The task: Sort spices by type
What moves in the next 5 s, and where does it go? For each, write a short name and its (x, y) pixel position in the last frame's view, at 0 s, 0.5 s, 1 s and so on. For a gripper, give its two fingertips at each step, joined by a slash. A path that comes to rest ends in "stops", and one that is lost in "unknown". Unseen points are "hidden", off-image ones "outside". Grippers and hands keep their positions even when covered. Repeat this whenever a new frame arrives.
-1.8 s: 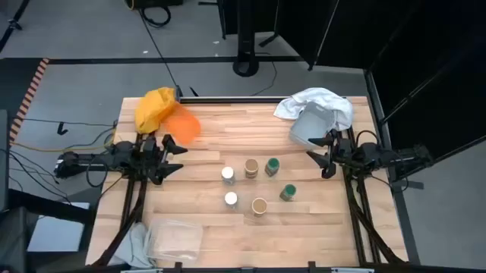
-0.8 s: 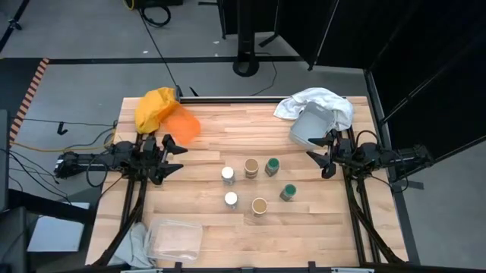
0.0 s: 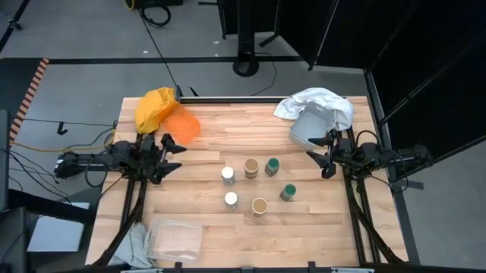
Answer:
robot's left gripper: (186, 150)/(181, 165) (185, 150)/(177, 160) (174, 137)/(163, 147) (174, 131)/(165, 140) (167, 119)/(159, 124) (196, 124)/(197, 134) (234, 154)/(234, 171) (236, 166)/(235, 182) (228, 164)/(228, 180) (231, 170)/(229, 185) (231, 174)/(230, 183)
robot's right gripper: (307, 151)/(308, 139) (307, 151)/(308, 139) (307, 150)/(309, 138) (308, 148)/(310, 137) (329, 132)/(326, 123) (339, 127)/(333, 120) (332, 130)/(328, 122) (325, 134)/(322, 126) stops

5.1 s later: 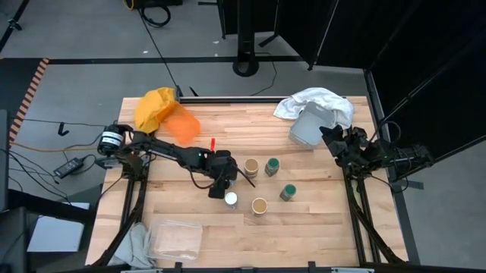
white-capped spice jar: (229, 176) (226, 163) hidden hidden hidden hidden hidden (172, 117) stops
robot's left gripper: (231, 174)/(230, 183) (221, 150)/(224, 157) (176, 116)/(184, 119) (167, 114)/(175, 114) (168, 117)/(176, 117) (165, 117)/(180, 117) (166, 101)/(183, 104) (214, 102)/(219, 115) (227, 150)/(225, 170) (234, 172)/(232, 192) (234, 185)/(231, 205)

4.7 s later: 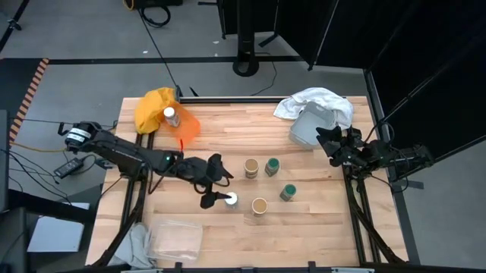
white-capped spice jar: (231, 200) (231, 201) (231, 202) (222, 180) (206, 151) (179, 121) (181, 122) (182, 124) stops
robot's left gripper: (234, 178)/(231, 197) (236, 187)/(233, 206) (238, 195)/(236, 211) (237, 191)/(237, 200) (202, 140)/(209, 146) (175, 118)/(184, 120) (175, 120)/(183, 120) (171, 121)/(183, 121) (184, 115)/(197, 119) (192, 92)/(204, 98) (194, 95)/(206, 102)
robot's right gripper: (317, 136)/(316, 129) (315, 137)/(315, 130) (315, 137)/(315, 130) (315, 137)/(315, 130) (315, 137)/(315, 130) (315, 135)/(316, 128) (315, 135)/(316, 128) (315, 135)/(316, 128) (313, 139)/(313, 131) (292, 168)/(293, 156) (286, 195)/(285, 180)

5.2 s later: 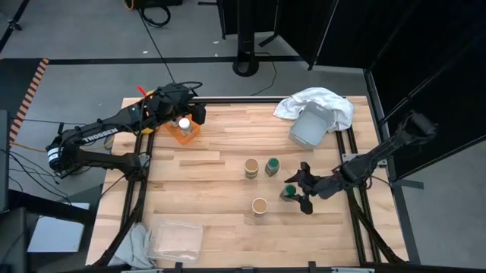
green-capped spice jar: (288, 193) (286, 191) (286, 185) (294, 157) (305, 131) (309, 119) (310, 111) (310, 113) stops
robot's right gripper: (284, 197)/(284, 183) (281, 199)/(282, 187) (280, 189)/(283, 179) (285, 159)/(291, 150) (298, 129)/(307, 123) (306, 116)/(317, 113) (305, 110)/(316, 108) (304, 113)/(314, 112) (302, 111)/(314, 109) (294, 105)/(302, 98) (276, 141)/(279, 130)

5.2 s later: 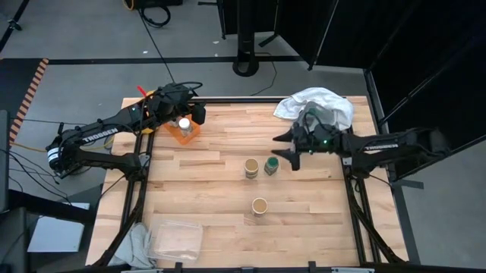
green-capped spice jar: (271, 165) (271, 165) (271, 165) (271, 163) (272, 156) (276, 136) (302, 123) (300, 129) stops
robot's right gripper: (272, 151)/(273, 139) (267, 163)/(269, 148) (265, 173)/(267, 157) (266, 172)/(269, 160) (266, 163)/(271, 154) (267, 140)/(275, 131) (300, 123)/(312, 118) (303, 128)/(314, 125) (308, 129)/(320, 128) (306, 127)/(319, 126) (304, 127)/(316, 125)

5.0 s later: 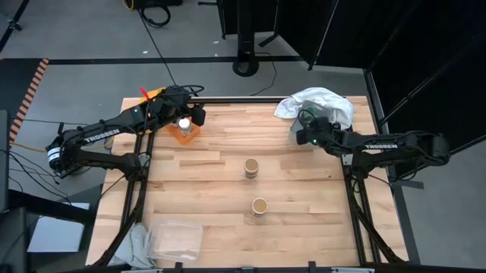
robot's left gripper: (191, 97)/(204, 103) (191, 97)/(204, 103) (192, 98)/(205, 104) (226, 125)/(229, 139) (251, 152)/(251, 167) (255, 158)/(256, 172) (254, 155)/(255, 170) (252, 154)/(255, 168) (251, 153)/(254, 167) (245, 152)/(248, 165) (241, 157)/(250, 163)
robot's right gripper: (304, 127)/(316, 125) (300, 121)/(314, 118) (288, 112)/(296, 101) (278, 133)/(281, 119) (282, 131)/(285, 117) (281, 133)/(284, 120) (281, 133)/(284, 120) (281, 133)/(284, 121) (281, 136)/(283, 123) (281, 139)/(286, 129) (274, 151)/(281, 143)

